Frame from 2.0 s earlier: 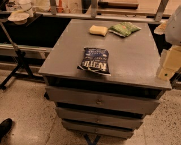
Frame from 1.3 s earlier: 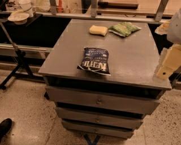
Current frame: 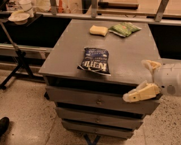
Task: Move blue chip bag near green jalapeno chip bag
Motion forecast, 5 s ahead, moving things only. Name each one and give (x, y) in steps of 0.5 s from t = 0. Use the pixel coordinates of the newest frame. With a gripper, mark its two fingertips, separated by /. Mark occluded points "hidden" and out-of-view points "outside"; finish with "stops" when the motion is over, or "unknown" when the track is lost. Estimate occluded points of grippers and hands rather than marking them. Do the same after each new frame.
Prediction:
blue chip bag: (95, 61) (95, 61) (95, 61) (95, 61) (95, 61) (95, 61) (95, 61) (95, 61) (95, 61) (96, 58) (96, 56)
robot gripper: (124, 98)/(143, 62) (117, 94)/(137, 57) (115, 94)/(137, 56) (103, 91)/(132, 57) (96, 85)/(129, 54) (91, 78)/(127, 49) (89, 72)/(124, 46) (92, 75)/(125, 49) (94, 75)/(123, 52) (97, 71)/(117, 55) (101, 66)/(110, 59)

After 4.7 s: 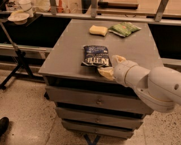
blue chip bag: (96, 57) (96, 56) (99, 55) (105, 53) (112, 51) (123, 50) (130, 49) (133, 47) (132, 44) (132, 41) (131, 41)
robot gripper: (98, 69)/(114, 57) (103, 65)/(109, 60) (108, 61)/(111, 58) (115, 57)/(118, 55) (121, 57)/(124, 55) (132, 54)/(135, 52) (139, 51)/(142, 49) (144, 48)/(147, 45) (143, 44)/(146, 41) (143, 41)/(146, 39) (142, 41)/(145, 39)

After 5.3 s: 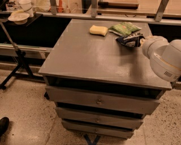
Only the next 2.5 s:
robot gripper: (141, 40)/(144, 39) (140, 43)/(143, 41) (140, 45)/(143, 43) (134, 49)/(152, 43) (129, 52)/(161, 43) (125, 55)/(167, 42)

